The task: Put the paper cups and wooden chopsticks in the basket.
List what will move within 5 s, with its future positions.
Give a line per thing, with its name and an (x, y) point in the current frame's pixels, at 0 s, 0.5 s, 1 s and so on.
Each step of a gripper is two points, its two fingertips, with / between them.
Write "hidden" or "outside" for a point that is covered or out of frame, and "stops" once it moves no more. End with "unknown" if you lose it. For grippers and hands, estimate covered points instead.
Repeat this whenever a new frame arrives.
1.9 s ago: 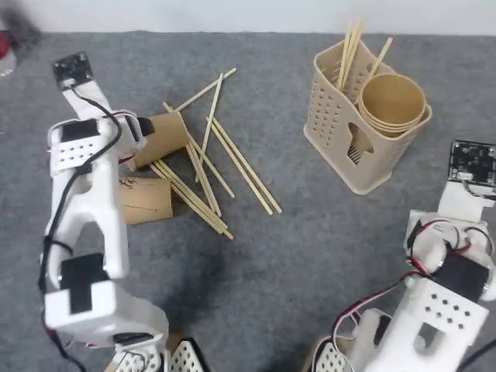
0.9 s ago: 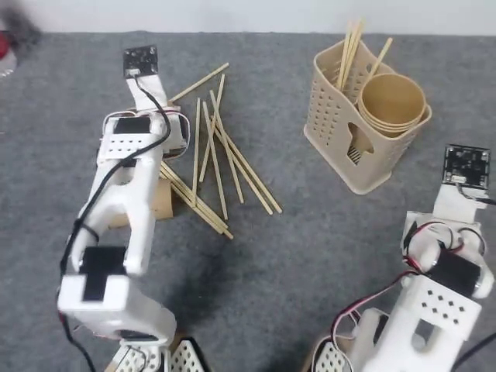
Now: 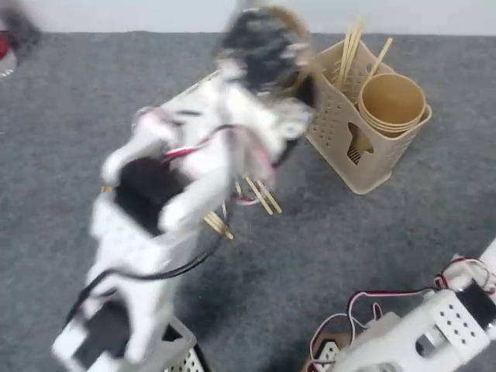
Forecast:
brown paper cup: (281, 48) (318, 67) (356, 86) (394, 105) stops
brown paper cup: (137, 201) (137, 201) (137, 201) (137, 201) (137, 201) (137, 201) (137, 201) (137, 201) (179, 215) (173, 234) (193, 182)
left gripper: (298, 66)/(310, 73) (324, 73)/(343, 86) (350, 80)/(375, 100) (376, 87)/(408, 113) (149, 53)/(213, 65) (84, 136)/(144, 134) (89, 167)/(139, 160) (95, 190)/(139, 183) (143, 188)/(186, 186) (168, 196)/(180, 197) (193, 151)/(204, 153)
right gripper: outside outside outside (459, 262)/(479, 277) (452, 259)/(474, 274) (449, 258)/(471, 273) (445, 257)/(467, 272) stops

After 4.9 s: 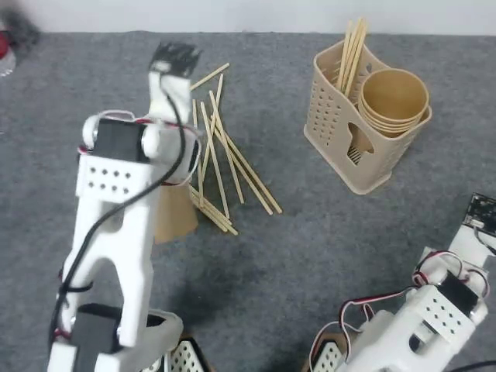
brown paper cup: (169, 203) (290, 98) (381, 50) (406, 56) (401, 73) (395, 89) (393, 96) stops
wooden chopstick: (181, 95) (181, 95) (181, 95) hidden hidden hidden (181, 95) (181, 95) (182, 96) (189, 105) (193, 109)
wooden chopstick: (198, 153) (198, 153) (198, 153) (198, 153) (198, 153) (198, 153) (198, 153) (198, 153) (198, 153) (200, 160) (201, 164)
left gripper: (164, 167)/(175, 168) (308, 87)/(318, 92) (411, 54)/(421, 56) (399, 55)/(414, 57) (328, 60)/(351, 65) (257, 64)/(287, 73) (179, 81)/(209, 93) (148, 96)/(174, 109) (142, 106)/(166, 119) (154, 122)/(178, 137) (157, 112)/(180, 127)
right gripper: (444, 257)/(467, 272) (443, 258)/(465, 273) (443, 258)/(465, 273) (441, 258)/(464, 272) (440, 257)/(463, 271) (438, 256)/(461, 270) (434, 257)/(457, 270) stops

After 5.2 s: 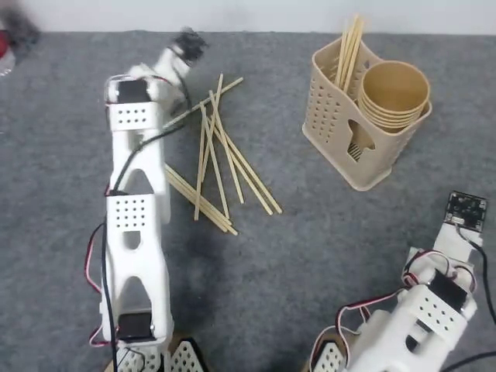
wooden chopstick: (194, 109) (201, 124) (209, 135) (218, 143) (221, 146) (221, 146) (221, 146) (221, 146) (220, 146) (219, 146) (215, 146)
wooden chopstick: (212, 128) (214, 128) (220, 129) (230, 129) (233, 129) (233, 129) (233, 129) (233, 129) (232, 129) (232, 129) (223, 129)
wooden chopstick: (201, 164) (196, 177) (200, 186) (210, 190) (214, 192) (214, 192) (214, 192) (213, 192) (212, 192) (211, 192) (207, 192)
wooden chopstick: (215, 160) (215, 160) (220, 160) (230, 159) (234, 159) (234, 159) (234, 159) (234, 159) (233, 158) (233, 158) (240, 153)
wooden chopstick: (226, 146) (227, 148) (233, 148) (243, 149) (246, 149) (246, 149) (246, 149) (246, 149) (246, 150) (245, 151) (250, 147)
wooden chopstick: (239, 166) (244, 171) (247, 175) (250, 177) (251, 177) (251, 177) (251, 177) (252, 178) stops
wooden chopstick: (246, 164) (250, 168) (253, 170) (254, 171) stops
wooden chopstick: (191, 193) (193, 198) (196, 201) (199, 203) stops
wooden chopstick: (186, 184) (185, 187) (189, 190) (195, 194) stops
left gripper: (155, 101)/(177, 115) (162, 122)/(183, 136) (157, 119)/(179, 134) (144, 100)/(169, 117) (103, 133)/(136, 137) (83, 187)/(125, 181) (112, 209)/(153, 206) (118, 207)/(159, 204) (121, 207)/(163, 204) stops
right gripper: (429, 257)/(453, 270) (427, 257)/(450, 270) (427, 257)/(450, 270) (427, 257)/(451, 270) (397, 236)/(427, 240) (340, 198)/(374, 189) (277, 161)/(304, 147) (238, 147)/(261, 134) (230, 156)/(252, 143) (222, 166)/(243, 152) (232, 158)/(249, 147)

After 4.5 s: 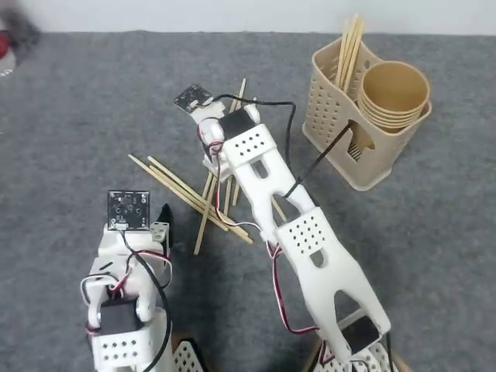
wooden chopstick: (219, 146) (215, 146) (212, 146) stops
wooden chopstick: (232, 129) (223, 129) (214, 128) (205, 127) stops
wooden chopstick: (211, 192) (207, 192) (203, 192) (198, 192) (198, 192) (198, 192) (199, 192) stops
wooden chopstick: (233, 158) (240, 153) (247, 147) (254, 142) (241, 119) (243, 145) (257, 171) (262, 172) stops
wooden chopstick: (245, 151) (250, 147) (255, 143) (260, 139) (258, 130) (255, 150) (260, 168) (265, 169) (265, 170) (267, 173) (268, 175)
right gripper: (222, 166)/(243, 152) (232, 158)/(249, 147) (243, 150)/(255, 143) (253, 143)/(260, 138) (254, 133)/(261, 127) (251, 154)/(259, 148) (258, 175)/(269, 165) (262, 178)/(277, 165) (259, 181)/(274, 167) (258, 184)/(273, 170) (257, 186)/(273, 171)

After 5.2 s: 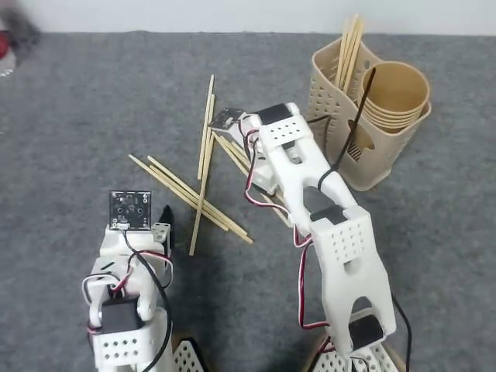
wooden chopstick: (261, 174) (261, 174) (261, 174) hidden hidden hidden (348, 46) (347, 48) (346, 55) (346, 62) (346, 62)
wooden chopstick: (268, 175) (267, 176) (266, 176) hidden hidden hidden hidden (349, 50) (349, 57) (349, 64) (349, 64)
right gripper: (257, 187)/(272, 172) (259, 184)/(270, 173) (263, 170)/(271, 162) (277, 112)/(287, 105) (290, 54)/(302, 48) (329, 6)/(342, 5) (345, 3)/(356, 2) (344, 8)/(356, 7) (321, 35)/(342, 30) (289, 79)/(316, 71) (249, 157)/(269, 144)

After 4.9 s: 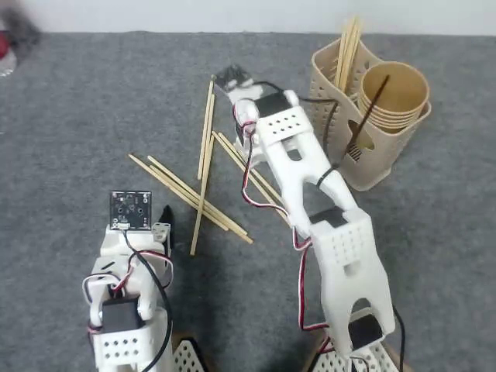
wooden chopstick: (253, 179) (252, 179) (251, 179) (252, 180) (255, 144) (270, 78) (306, 57) (348, 41) (354, 54) (346, 74) (339, 96)
wooden chopstick: (262, 179) (260, 180) (257, 181) (256, 181) (257, 144) (272, 78) (309, 57) (350, 41) (358, 54) (357, 70) (370, 79)
right gripper: (250, 155)/(270, 143) (245, 164)/(264, 152) (240, 174)/(259, 161) (244, 176)/(255, 167) (251, 144)/(259, 139) (269, 83)/(279, 78) (299, 45)/(313, 41) (338, 6)/(352, 4) (352, 25)/(366, 23) (336, 39)/(366, 33) (233, 112)/(262, 100)

